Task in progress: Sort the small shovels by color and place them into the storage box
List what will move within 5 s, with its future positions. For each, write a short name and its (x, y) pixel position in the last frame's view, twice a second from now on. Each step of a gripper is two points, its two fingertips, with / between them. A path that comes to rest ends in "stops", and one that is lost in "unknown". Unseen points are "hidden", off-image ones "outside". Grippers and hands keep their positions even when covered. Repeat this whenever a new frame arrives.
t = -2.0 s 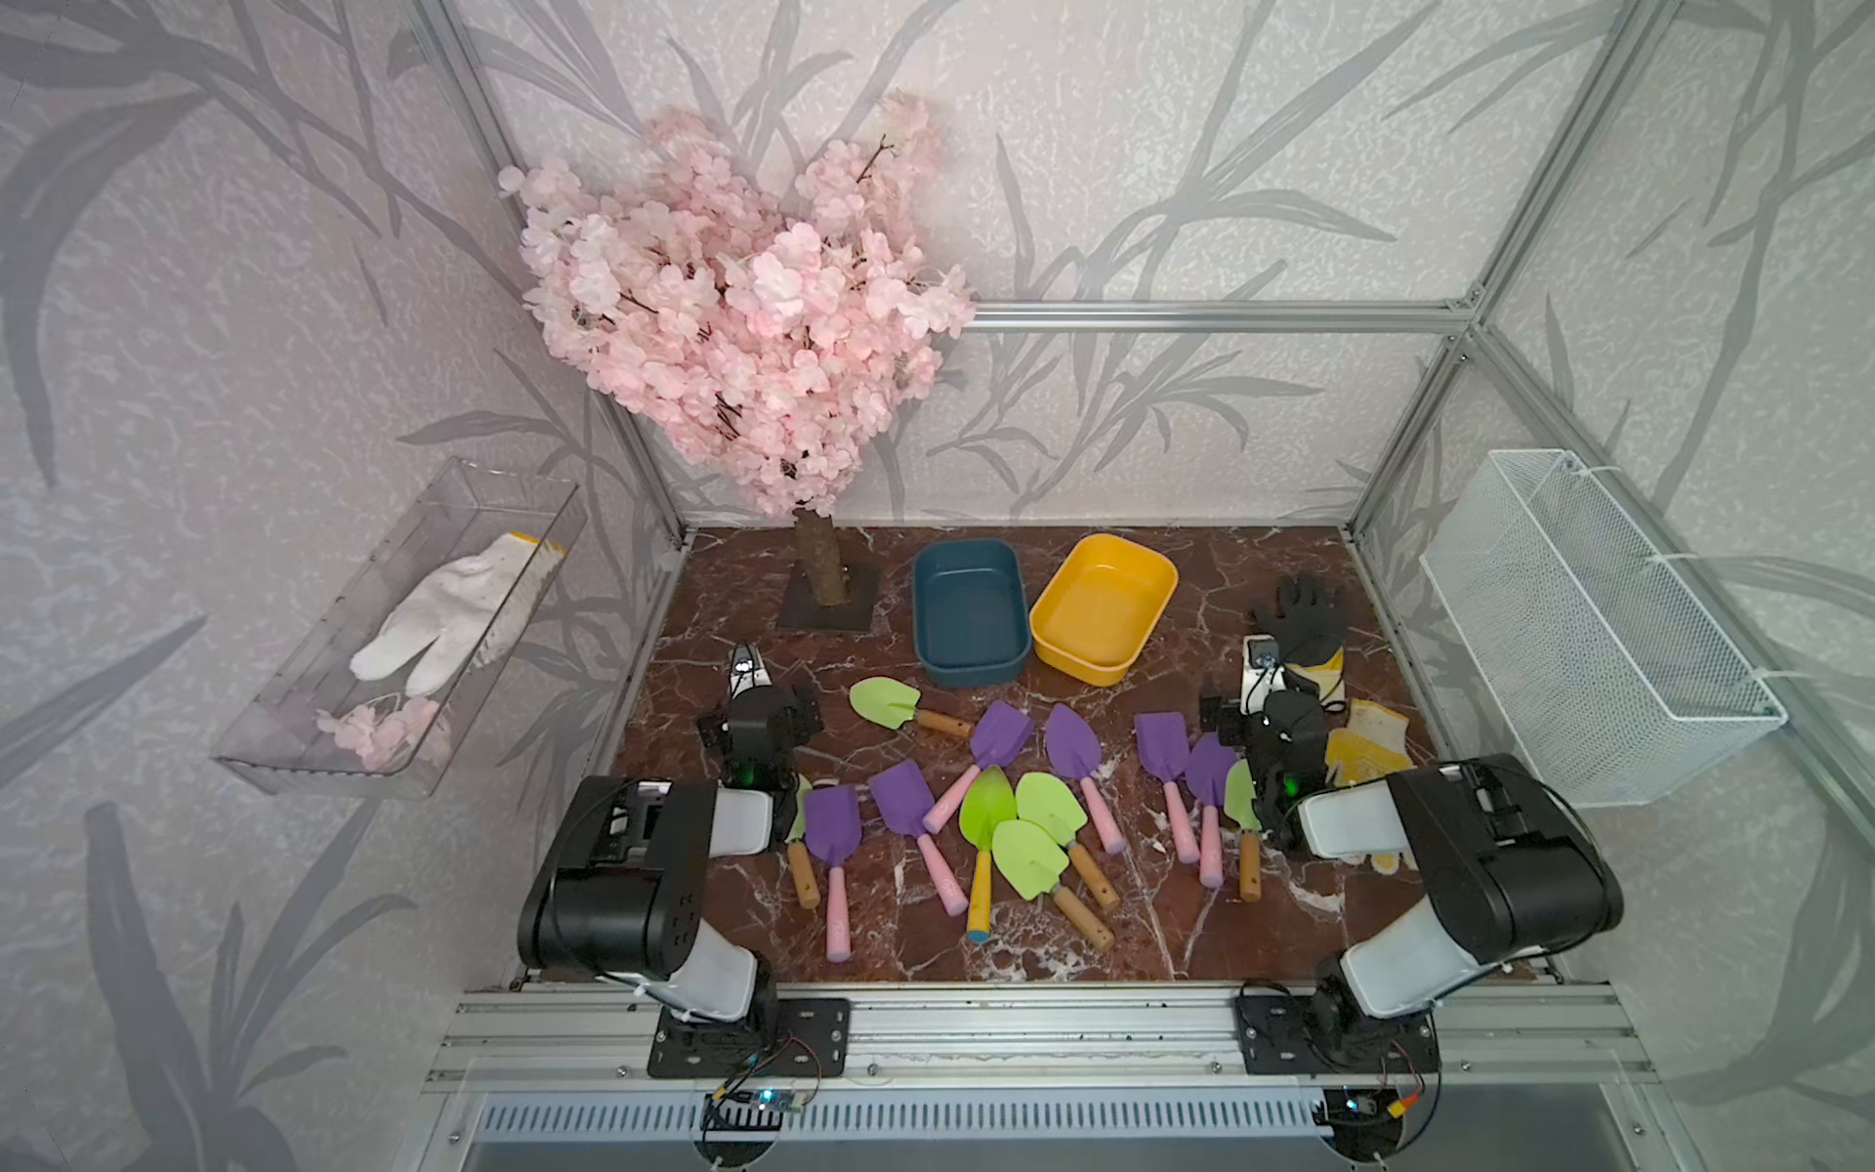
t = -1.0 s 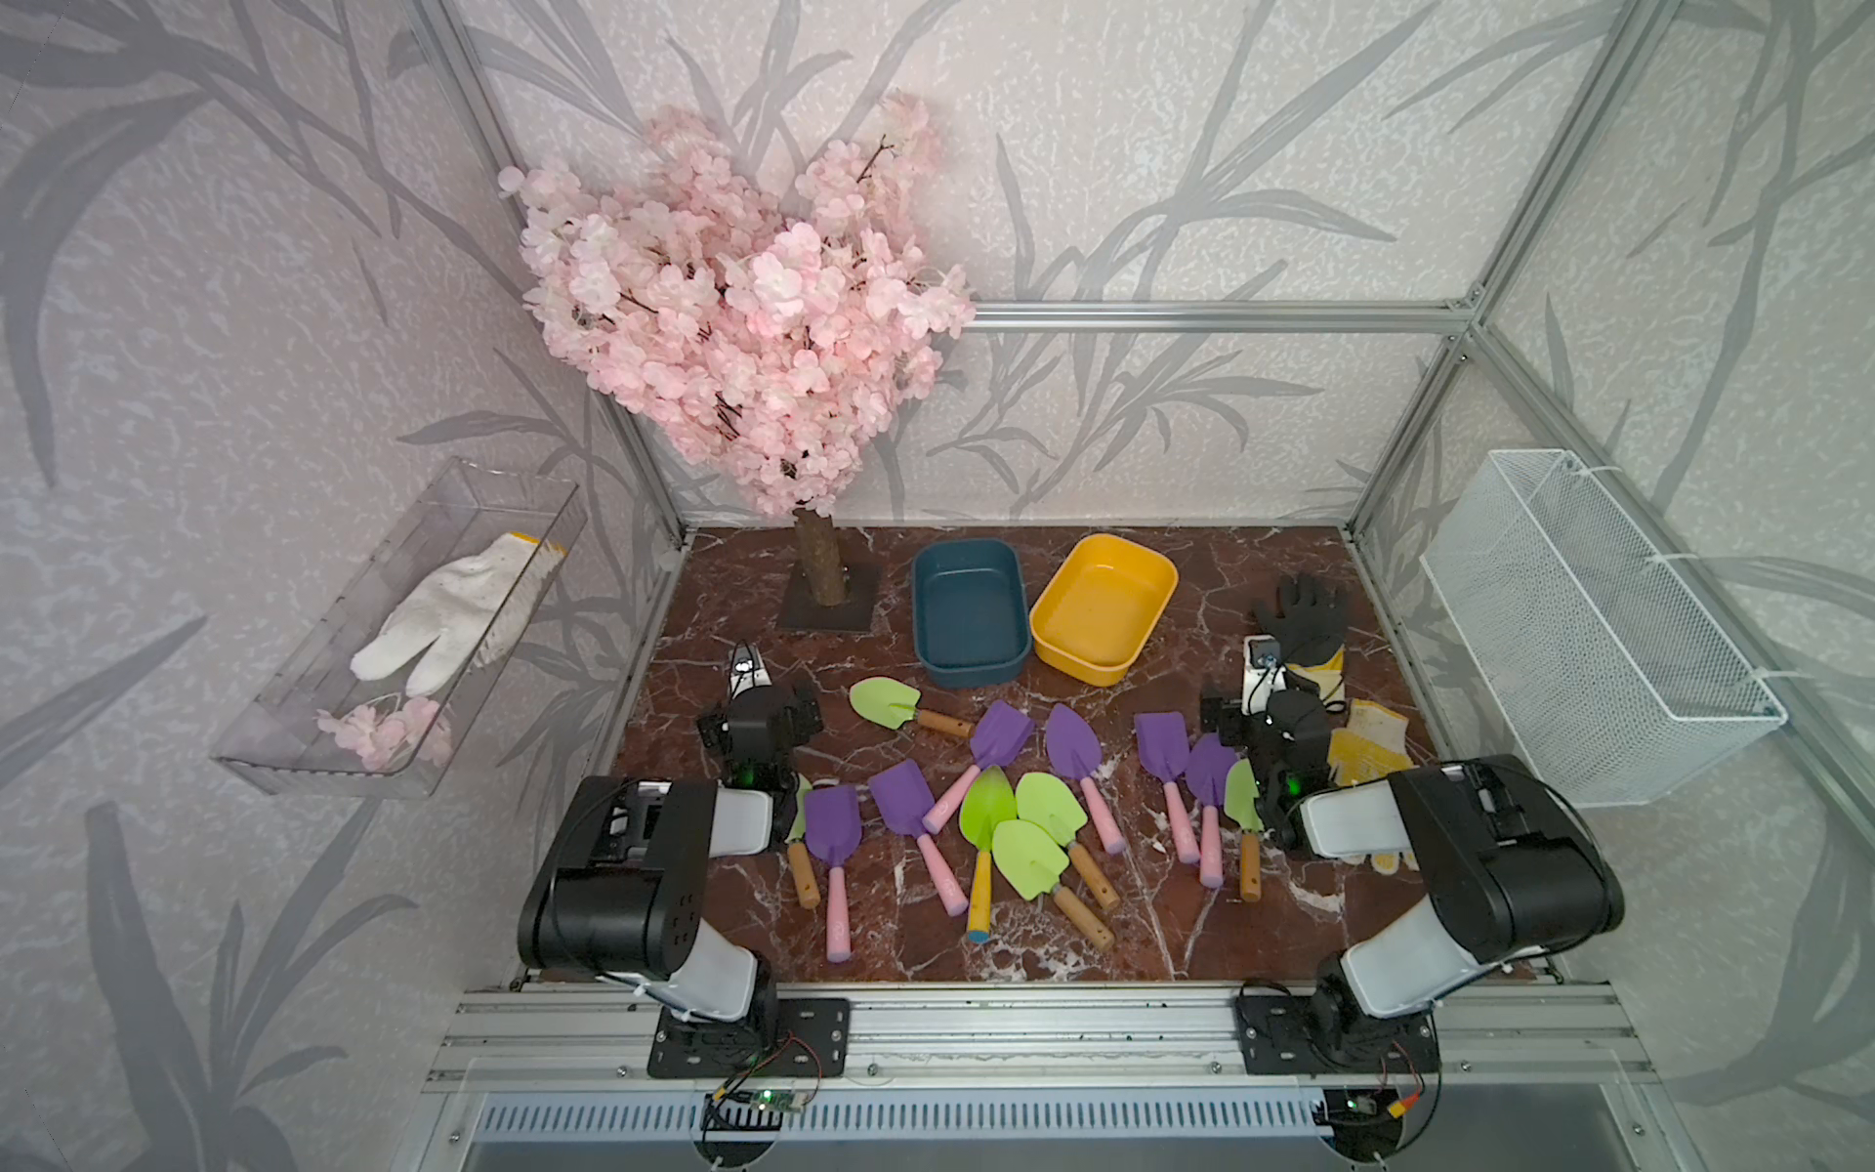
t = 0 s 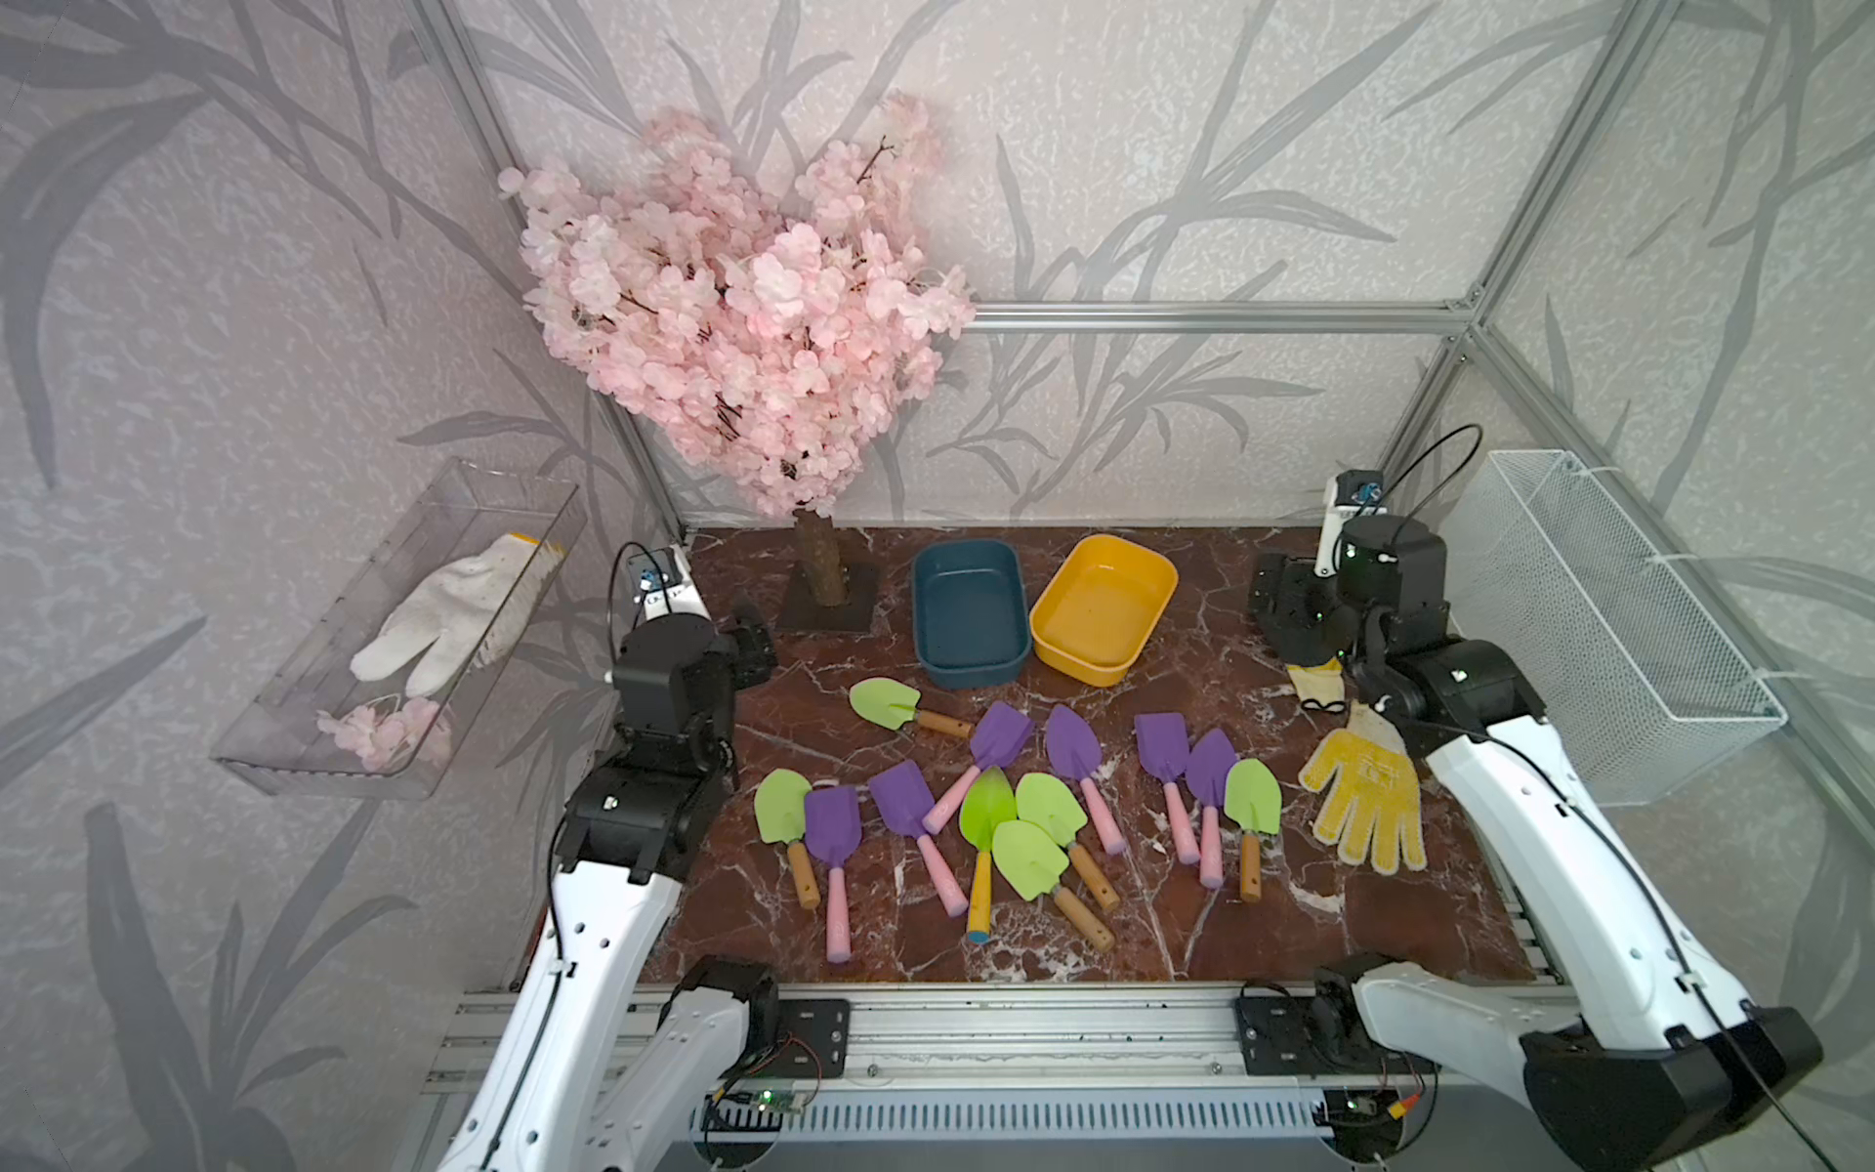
robot's left gripper: (673, 615)/(743, 596) (758, 669)/(821, 652) (781, 700)/(839, 684) (785, 712)/(842, 696) (792, 716)/(848, 700) stops
robot's right gripper: (1257, 553)/(1351, 558) (1234, 674)/(1324, 687) (1256, 811)/(1328, 836) (1243, 847)/(1291, 868) (1245, 853)/(1283, 870) (1242, 853)/(1280, 871) (1237, 854)/(1273, 871) stops

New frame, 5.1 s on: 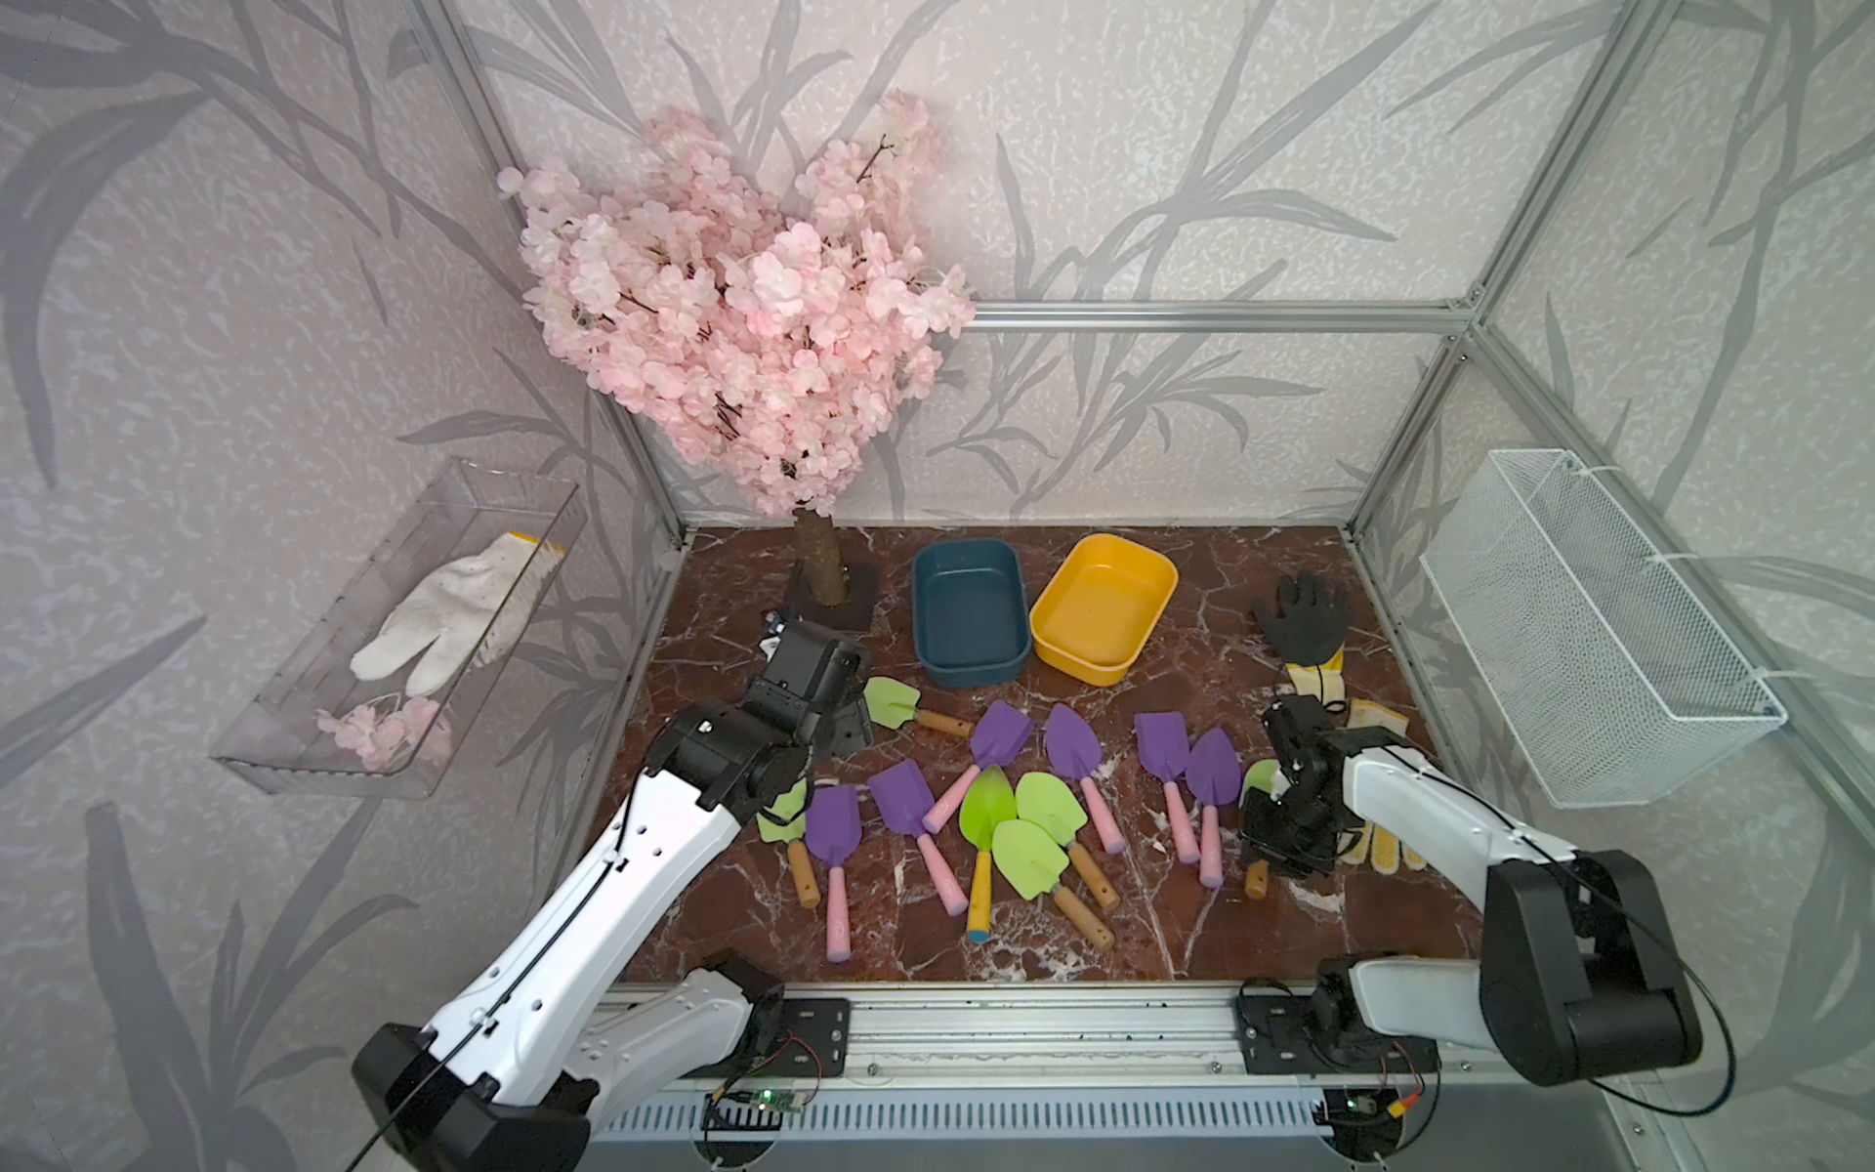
green shovel with wooden handle: (1263, 820) (1271, 803) (1262, 701) (1197, 607) (1119, 576) (1109, 579) (1116, 584) (1129, 589) (1143, 591) (1129, 603) (1125, 613)
robot's left gripper: (795, 722)/(854, 706) (794, 723)/(853, 706) (794, 724)/(853, 707) (801, 705)/(861, 690) (806, 700)/(866, 685) (809, 700)/(869, 687) (810, 701)/(871, 687) stops
robot's right gripper: (1245, 860)/(1265, 870) (1253, 847)/(1274, 856) (1248, 745)/(1267, 754) (1182, 641)/(1200, 649) (1093, 594)/(1108, 603) (1091, 603)/(1106, 611) (1108, 615)/(1124, 620) (1121, 621)/(1138, 623) (1142, 621)/(1159, 622) (1117, 635)/(1134, 637) (1108, 647)/(1126, 652)

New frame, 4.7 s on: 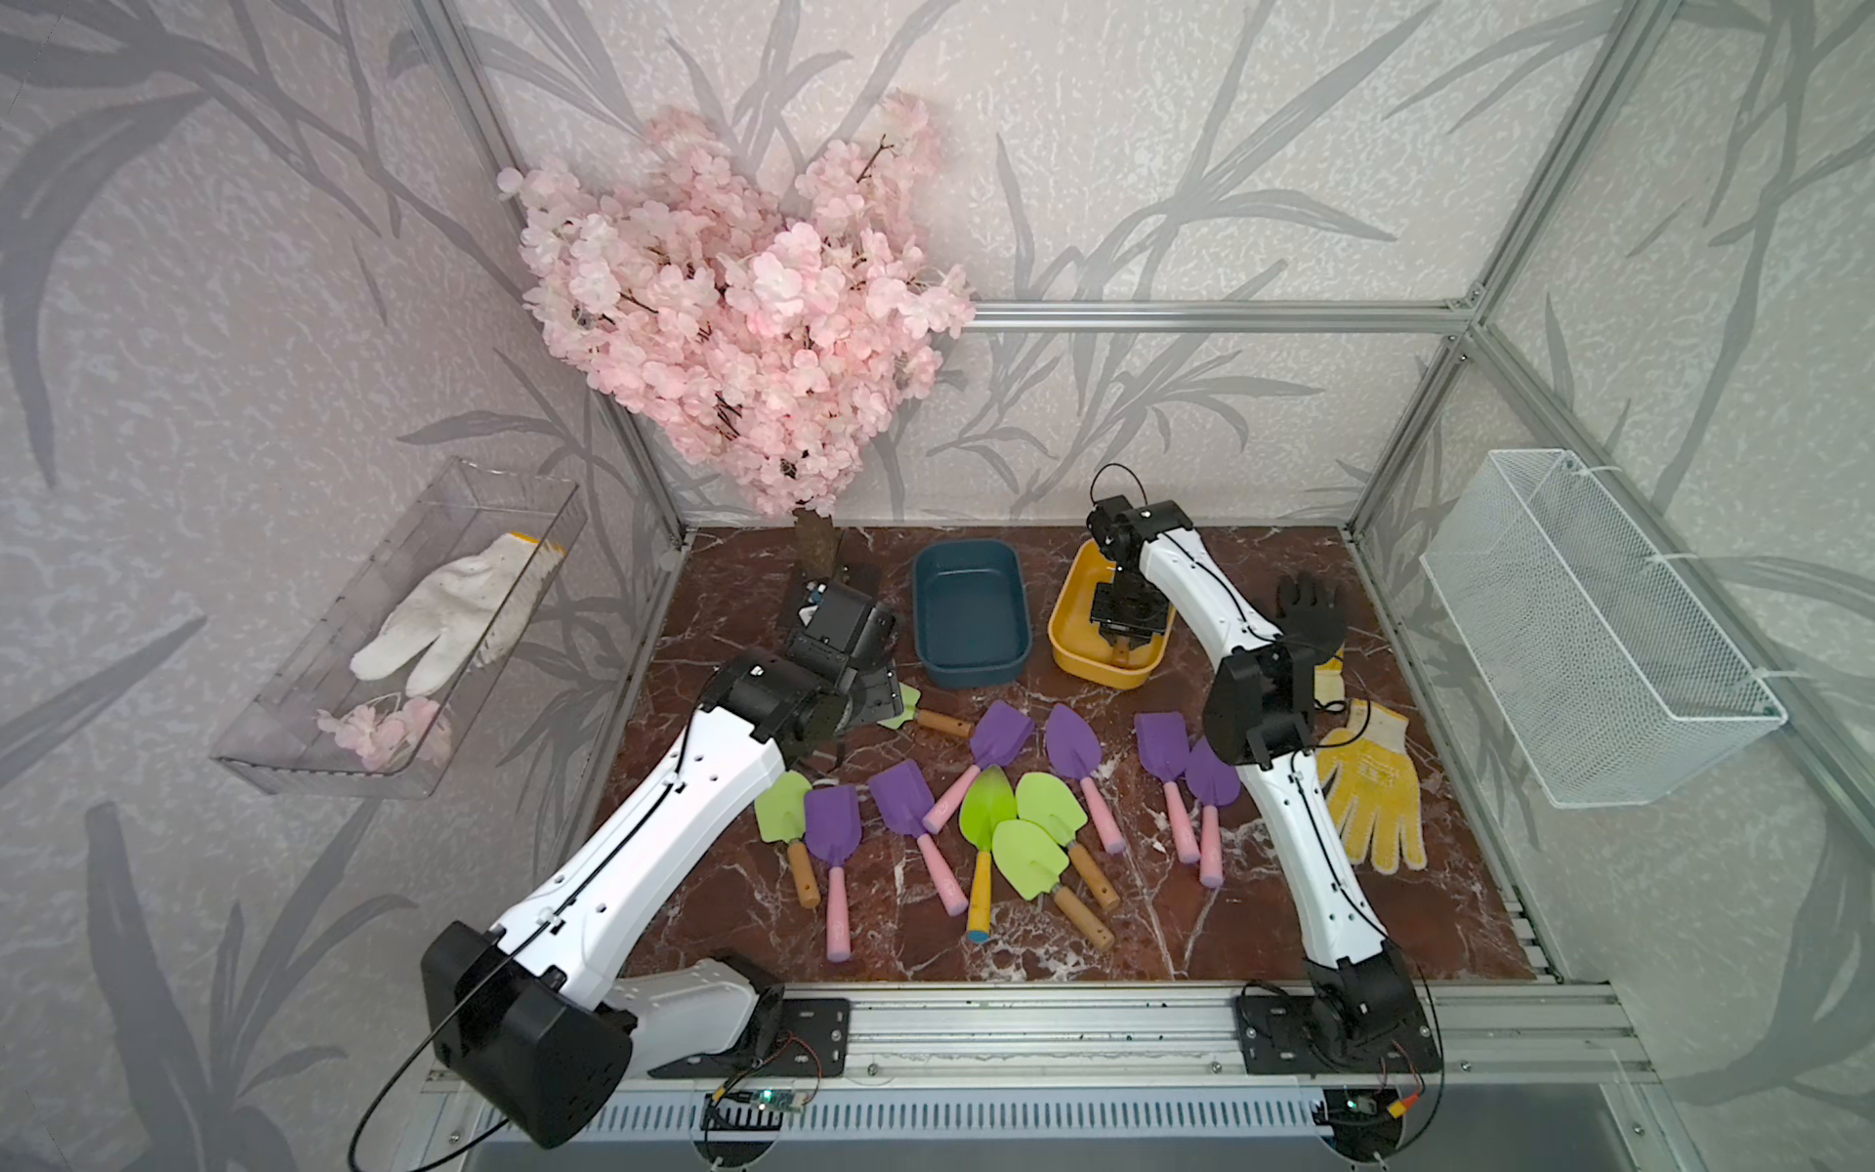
robot's right gripper: (1112, 641)/(1129, 644) (1107, 648)/(1127, 652) (1103, 644)/(1130, 651) (1114, 591)/(1148, 599) (1156, 596)/(1191, 603) (1148, 633)/(1180, 638) (1155, 641)/(1166, 642) (1155, 633)/(1160, 633) (1148, 638)/(1153, 638) (1143, 643)/(1148, 643) (1133, 644)/(1160, 643)

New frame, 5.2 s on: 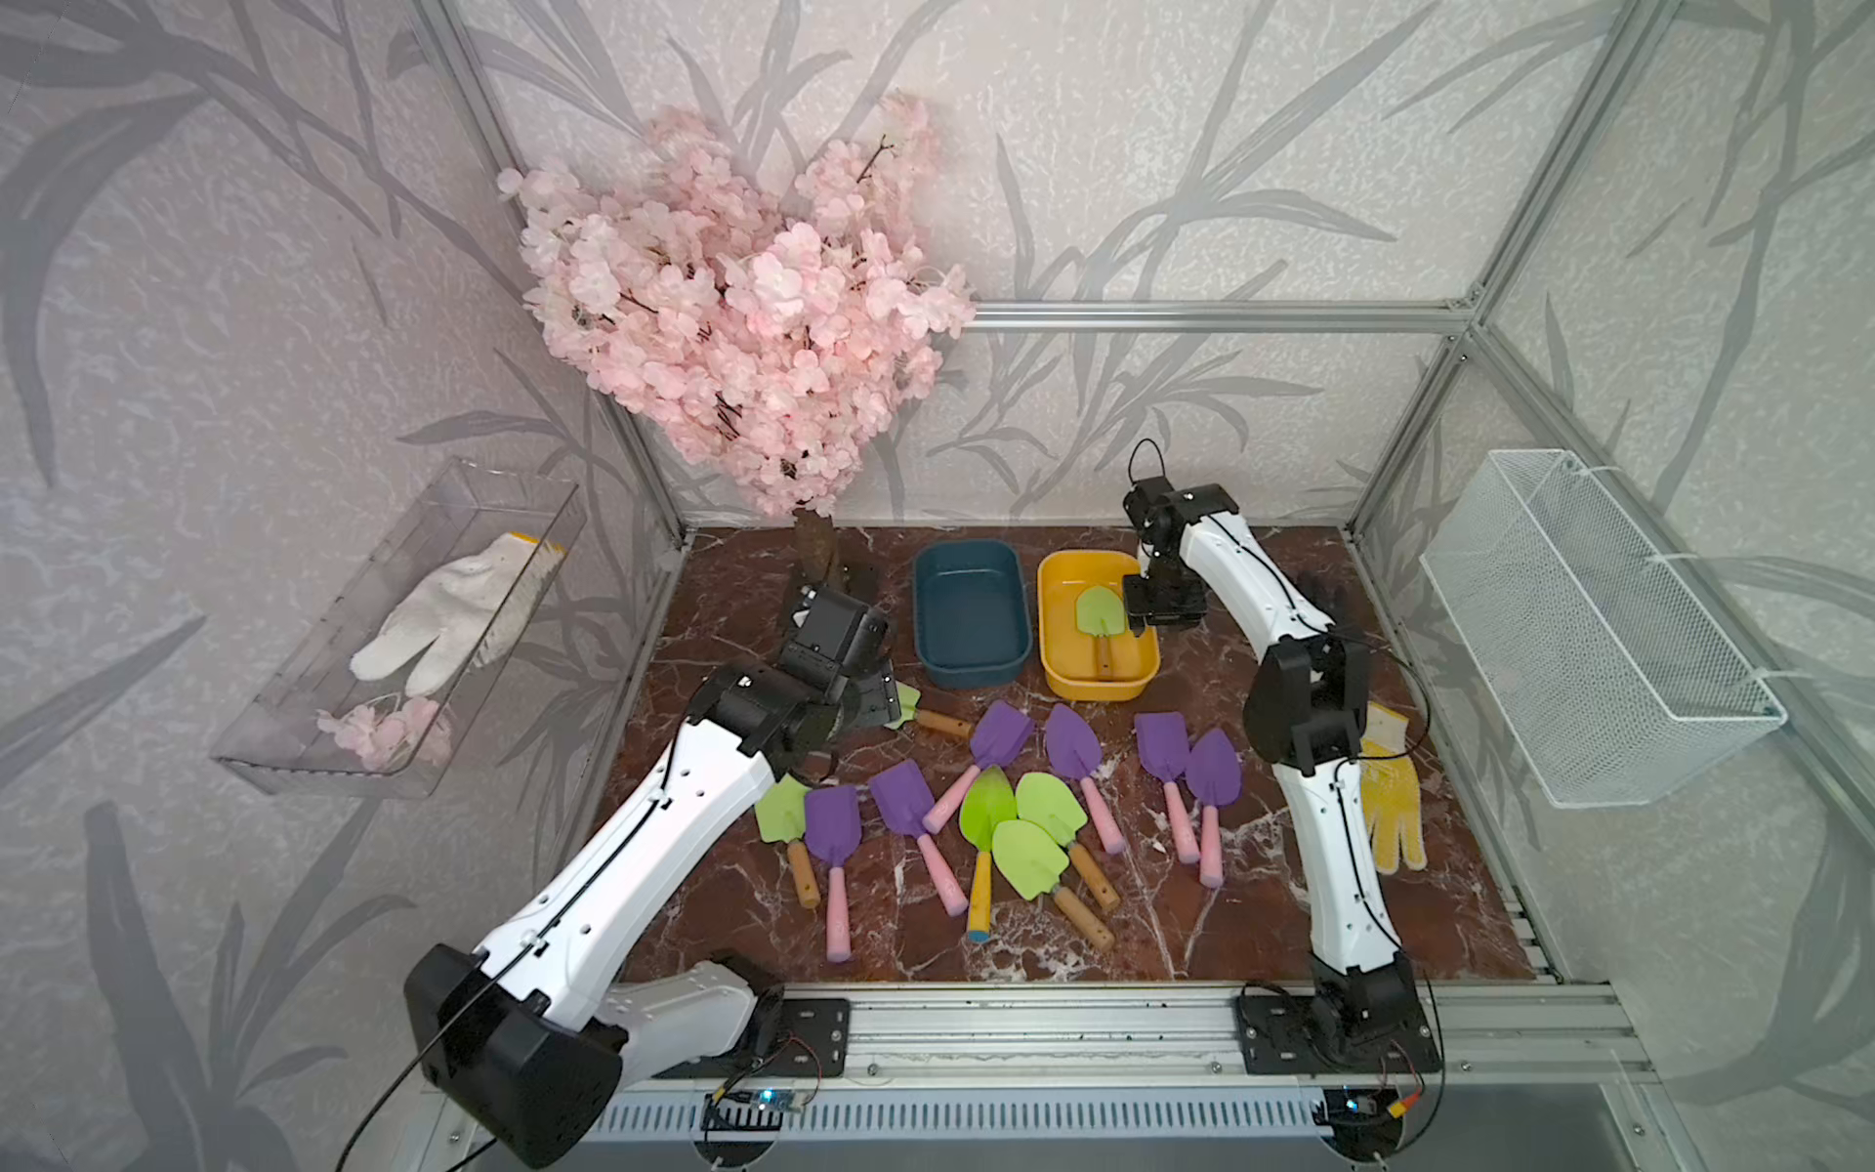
robot's left gripper: (819, 699)/(882, 686) (797, 724)/(860, 705) (796, 795)/(856, 769) (799, 848)/(854, 817) (842, 892)/(899, 868) (807, 946)/(870, 913) (807, 953)/(851, 926) (814, 951)/(857, 928) stops
robot's right gripper: (1135, 632)/(1167, 631) (1182, 587)/(1224, 587) (1190, 650)/(1233, 653) (1180, 658)/(1223, 661) (1178, 663)/(1221, 666) (1176, 672)/(1218, 675) stops

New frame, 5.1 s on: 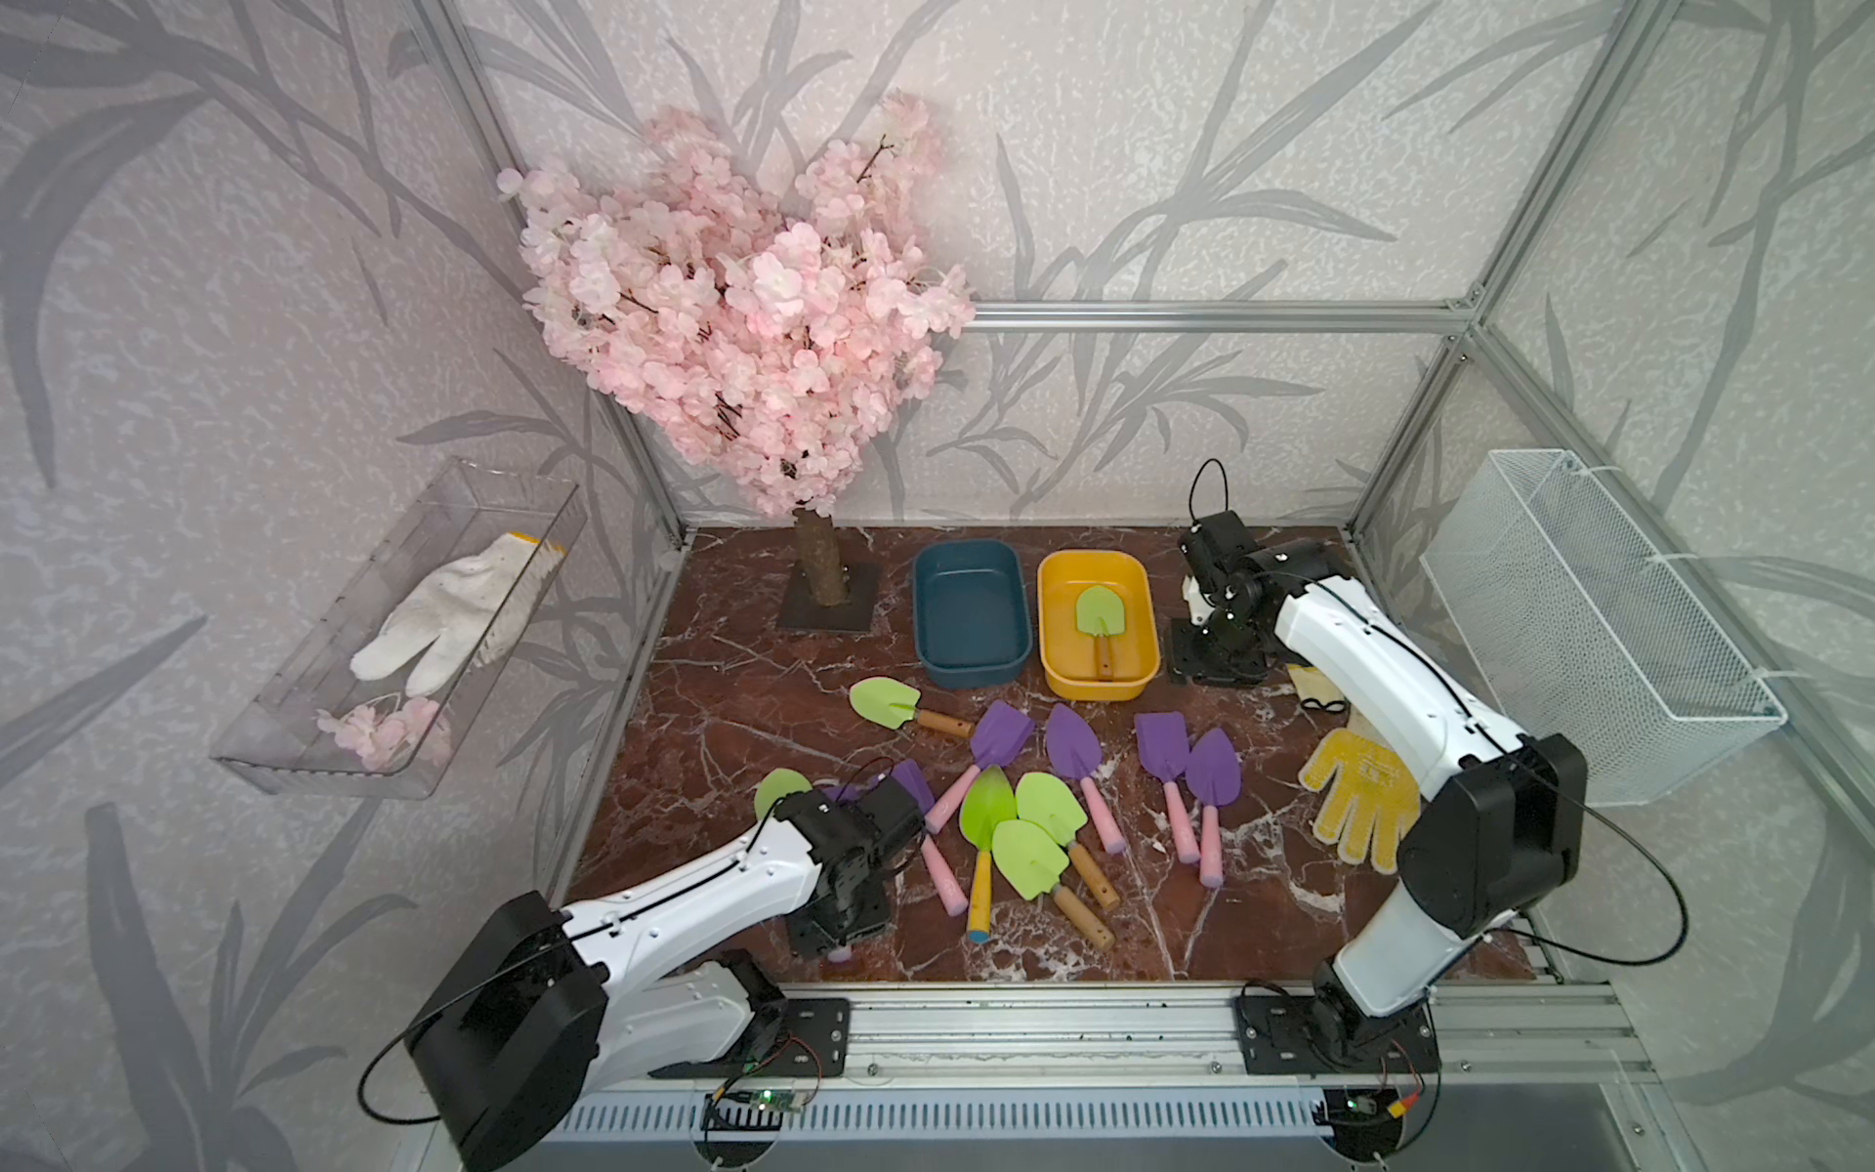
purple square shovel with pink handle: (835, 861) (836, 861) (838, 861) (838, 861) (844, 850) (876, 775) (946, 650) (983, 580) (970, 592) (954, 601) (949, 604)
robot's left gripper: (823, 946)/(857, 933) (827, 942)/(857, 932) (831, 941)/(855, 933) (832, 940)/(854, 933) (840, 924)/(859, 918) (848, 868)/(868, 864) (938, 706)/(956, 706) (984, 616)/(999, 615) (962, 634)/(976, 633) (949, 641)/(963, 640) (943, 647)/(962, 646)
robot's right gripper: (1165, 678)/(1207, 681) (1164, 679)/(1206, 682) (1163, 677)/(1205, 680) (1161, 673)/(1202, 677) (1161, 675)/(1202, 678) (1160, 673)/(1201, 677) (1173, 666)/(1216, 669) (1195, 691)/(1239, 695) (1197, 695)/(1241, 698) stops

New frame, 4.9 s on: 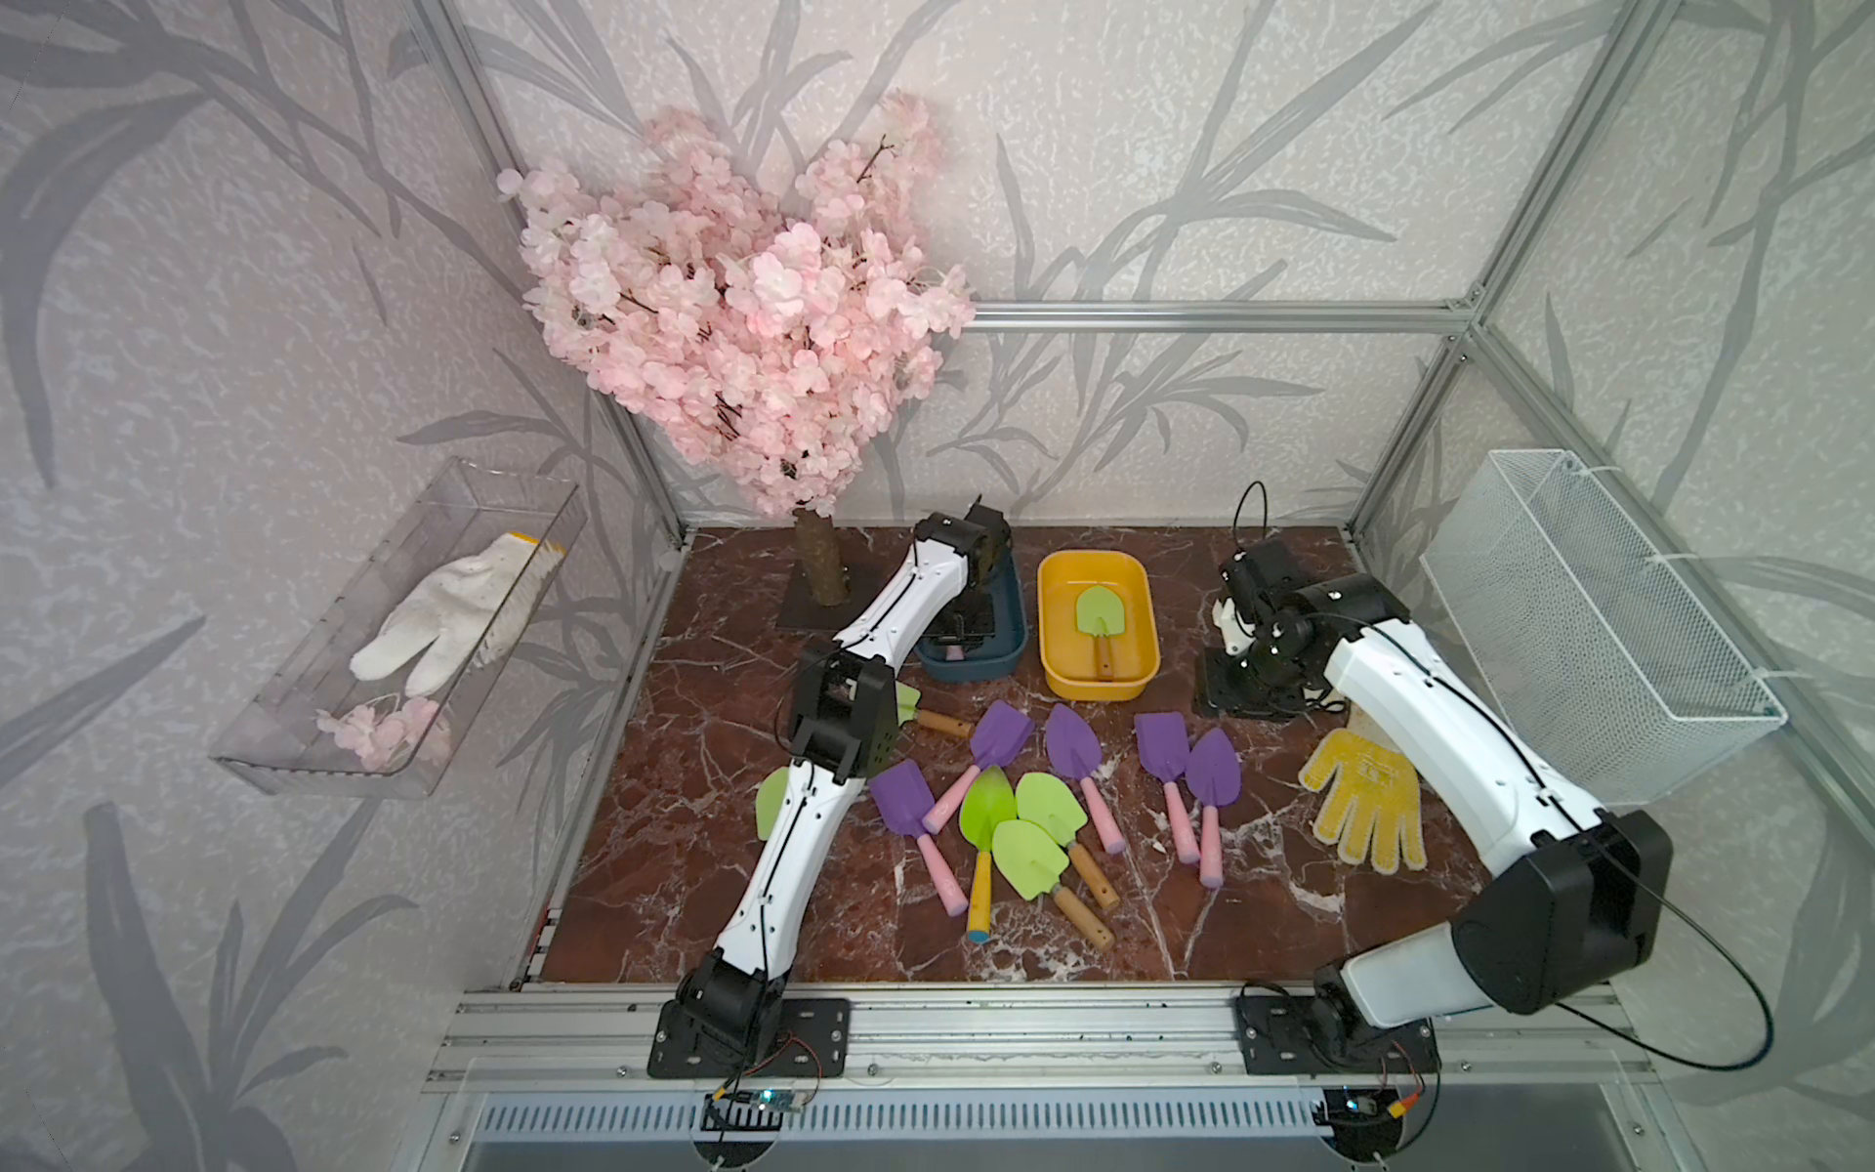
robot's left gripper: (945, 647)/(962, 646) (938, 645)/(964, 645) (934, 637)/(978, 636) (954, 578)/(1007, 577) (874, 688)/(933, 685) (831, 736)/(893, 727) (823, 757)/(885, 748) (819, 764)/(882, 754) stops
robot's right gripper: (1194, 707)/(1238, 710) (1194, 707)/(1238, 711) (1195, 707)/(1239, 711) (1196, 732)/(1241, 739) (1216, 798)/(1262, 812) (1214, 824)/(1258, 843) (1201, 822)/(1244, 840) (1197, 826)/(1238, 845) stops

